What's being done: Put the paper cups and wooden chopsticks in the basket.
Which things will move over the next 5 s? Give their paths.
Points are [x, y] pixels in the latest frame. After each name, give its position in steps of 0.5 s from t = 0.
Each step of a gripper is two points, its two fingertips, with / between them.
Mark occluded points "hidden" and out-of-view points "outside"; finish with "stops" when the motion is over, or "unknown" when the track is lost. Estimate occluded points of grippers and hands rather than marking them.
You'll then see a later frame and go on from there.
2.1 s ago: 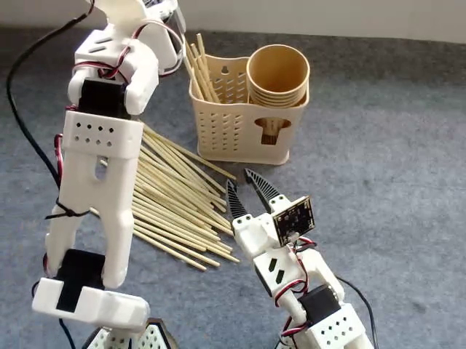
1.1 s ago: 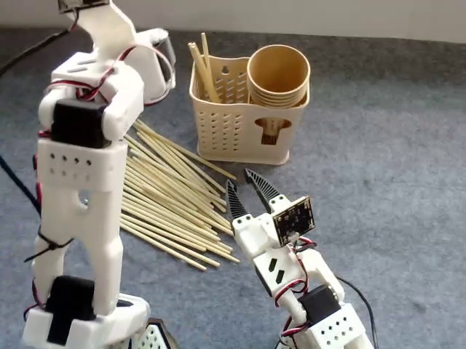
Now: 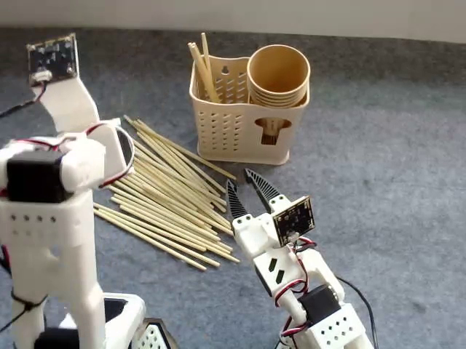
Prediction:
wooden chopstick: [182, 195] [182, 195] [182, 195] [182, 195] [182, 195] [182, 195] [182, 195] [182, 195] [187, 199] [193, 204] [198, 210]
left gripper: [92, 157]/[118, 153] [102, 176]/[127, 172] [106, 196]/[131, 193] [89, 206]/[111, 200] [71, 215]/[90, 207] [86, 238]/[107, 232] [90, 238]/[111, 233] [83, 239]/[104, 233] [80, 239]/[101, 232] stops
right gripper: [229, 180]/[245, 169] [229, 180]/[245, 169] [229, 180]/[245, 169] [229, 180]/[245, 169] [229, 180]/[245, 169] [229, 184]/[246, 173] [236, 198]/[253, 188] [227, 194]/[243, 183] [215, 199]/[230, 187] [203, 206]/[217, 194] [190, 213]/[203, 200]

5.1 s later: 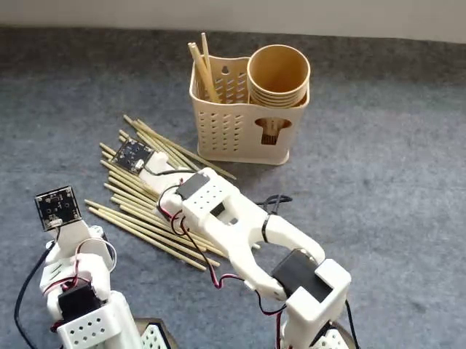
wooden chopstick: [199, 211] [199, 212] [203, 211] [207, 208] [205, 206] [204, 203] [205, 199] [198, 173] [194, 111] [208, 49] [221, 39]
right gripper: [188, 214]/[200, 201] [191, 215]/[201, 203] [196, 211]/[203, 203] [200, 207]/[205, 201] [202, 207]/[206, 202] [204, 206]/[207, 202] [204, 202]/[208, 197] [194, 171]/[199, 167] [186, 97]/[193, 93] [199, 23]/[207, 21] [215, 16]/[222, 15]

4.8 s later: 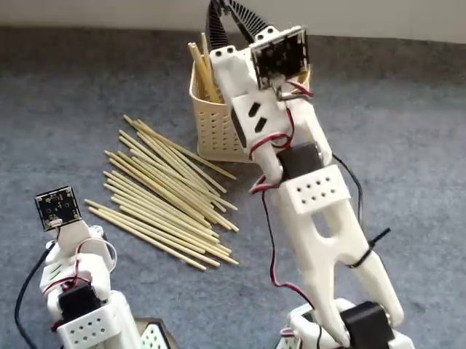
wooden chopstick: [221, 29] [222, 55] [218, 86] stops
right gripper: [213, 0]/[221, 0] [217, 41]/[224, 39] [224, 42]/[242, 31] [212, 95]/[230, 84] [201, 149]/[217, 137] [193, 193]/[208, 181] [196, 200]/[211, 187] [200, 207]/[213, 194] [197, 211]/[210, 198] [196, 217]/[206, 205] [208, 218]/[215, 210]

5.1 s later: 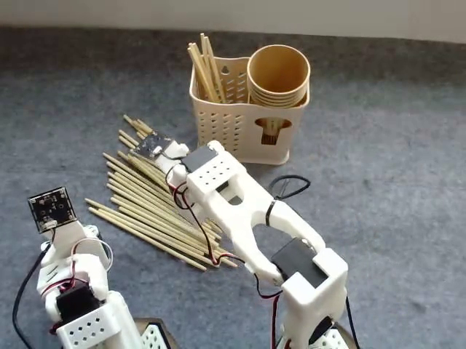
wooden chopstick: [157, 191] [157, 193] [157, 193] [158, 193] [159, 193] [162, 193] [167, 190] [169, 170] [171, 151] [169, 123] [161, 62]
wooden chopstick: [170, 197] [191, 212] [197, 217] [200, 219] [203, 221] [204, 221] [204, 216] [207, 206] [209, 197] [206, 179] [190, 125]
right gripper: [211, 217]/[217, 211] [227, 235]/[232, 229] [214, 228]/[223, 219] [201, 220]/[211, 209] [197, 221]/[207, 211] [196, 220]/[204, 212] [198, 215]/[203, 210] [194, 197]/[200, 192] [191, 179]/[197, 174] [185, 156]/[193, 151] [173, 99]/[184, 95]

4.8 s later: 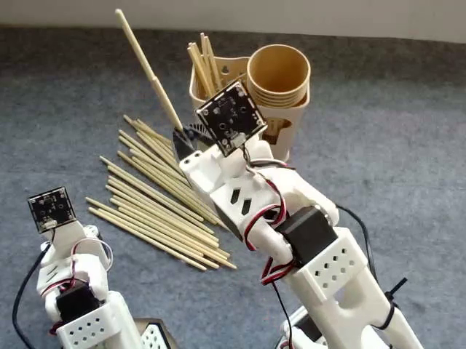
wooden chopstick: [157, 86] [167, 25] [226, 1] [228, 7] [229, 15] [230, 34] [235, 55] [240, 80] [245, 93] stops
wooden chopstick: [193, 148] [185, 91] [233, 45] [231, 49] [231, 54] [233, 69] [236, 87] [233, 107] [225, 114] [213, 111] [210, 110]
right gripper: [177, 129]/[186, 126] [168, 52]/[181, 49] [223, 3]/[233, 1] [223, 12]/[233, 10] [225, 21]/[234, 20] [227, 43]/[235, 42] [231, 66]/[240, 64] [232, 93]/[243, 90] [225, 102]/[246, 92] [196, 156]/[215, 144] [196, 213]/[210, 199]

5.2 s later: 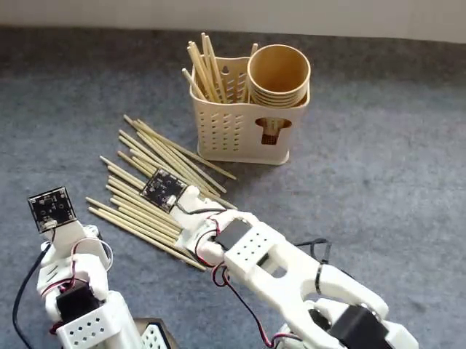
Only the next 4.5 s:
wooden chopstick: [166, 212] [166, 212] [187, 219] [208, 225] [219, 239] [218, 253] stops
right gripper: [198, 236]/[211, 222] [193, 240]/[204, 227] [213, 240]/[221, 230] [233, 241]/[239, 234] [248, 246]/[254, 238] [238, 253]/[248, 240] [214, 253]/[226, 238] [212, 255]/[223, 241] [214, 256]/[224, 243] [217, 256]/[225, 247]

